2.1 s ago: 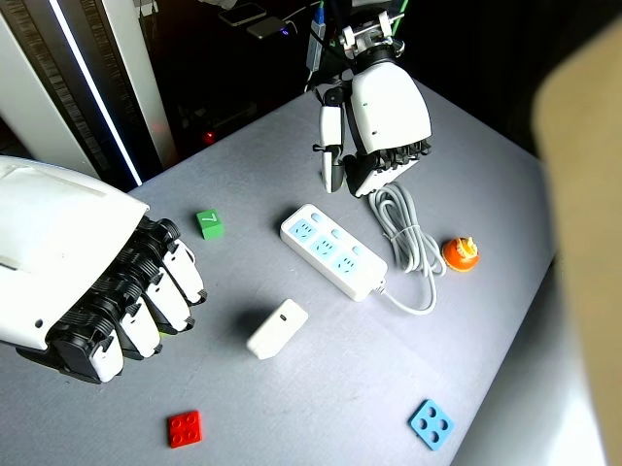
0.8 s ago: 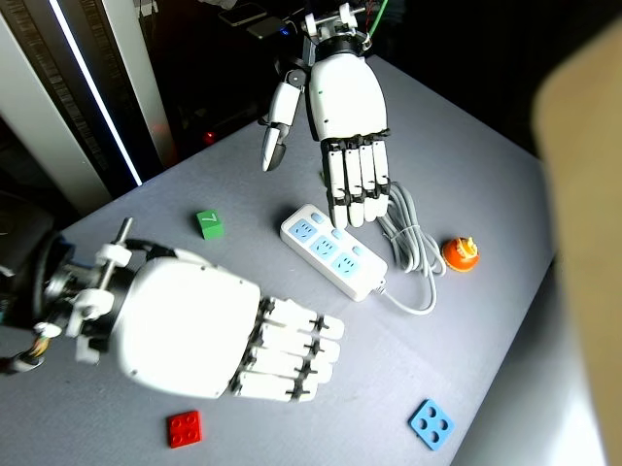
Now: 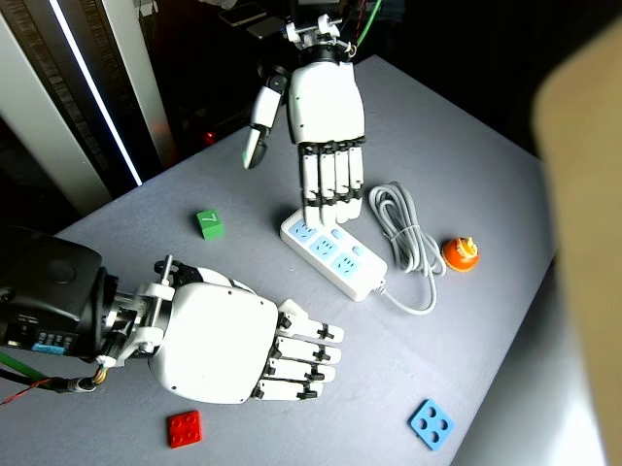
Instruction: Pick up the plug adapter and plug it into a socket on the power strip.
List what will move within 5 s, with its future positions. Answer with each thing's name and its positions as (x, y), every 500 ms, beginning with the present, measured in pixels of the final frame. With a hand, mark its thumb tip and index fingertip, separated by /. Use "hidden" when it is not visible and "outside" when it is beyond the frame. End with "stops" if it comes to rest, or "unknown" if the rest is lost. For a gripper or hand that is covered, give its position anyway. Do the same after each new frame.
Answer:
left robot hand: (264, 305)/(343, 335) (266, 296)/(349, 322) (273, 310)/(345, 338) (271, 318)/(339, 347) (273, 317)/(341, 343) (272, 317)/(337, 340) (264, 318)/(312, 339) (268, 311)/(307, 330) (292, 293)/(332, 310) (316, 274)/(357, 290) (320, 252)/(361, 268)
right robot hand: (247, 167)/(313, 226) (234, 159)/(291, 218) (239, 168)/(298, 220) (226, 168)/(286, 229) (223, 169)/(282, 229) stops

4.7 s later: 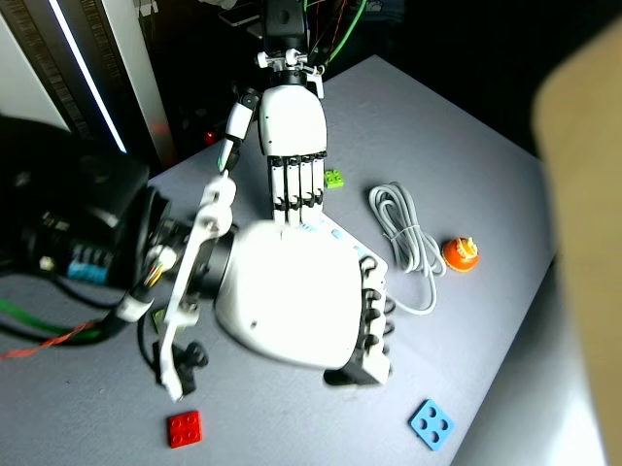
left robot hand: (326, 267)/(367, 282) (316, 243)/(357, 258) (301, 248)/(335, 262) (330, 267)/(360, 281) (339, 250)/(367, 265) (346, 243)/(375, 259) (349, 248)/(378, 264) (347, 248)/(375, 265) (344, 248)/(373, 265) (337, 255)/(365, 271) (336, 252)/(364, 269)

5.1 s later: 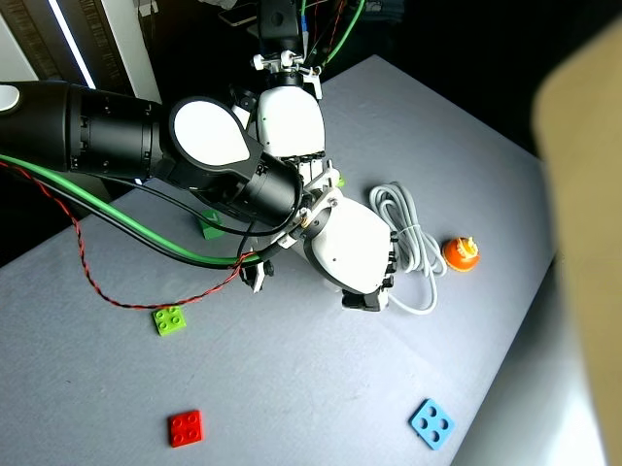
left robot hand: (336, 251)/(364, 268) (335, 251)/(364, 266) (335, 250)/(363, 265) (334, 251)/(363, 266) (331, 248)/(370, 259) (328, 245)/(380, 250) (335, 229)/(396, 236) (337, 213)/(407, 245) (275, 211)/(350, 288) (236, 242)/(280, 309) (214, 253)/(247, 300)
right robot hand: (222, 172)/(280, 228) (222, 172)/(280, 228) (222, 172)/(280, 228) (222, 172)/(280, 228) (222, 172)/(280, 228) (222, 172)/(280, 228) (222, 172)/(280, 228) (226, 172)/(284, 227) (262, 175)/(323, 224) (290, 179)/(342, 216) (337, 185)/(369, 198)

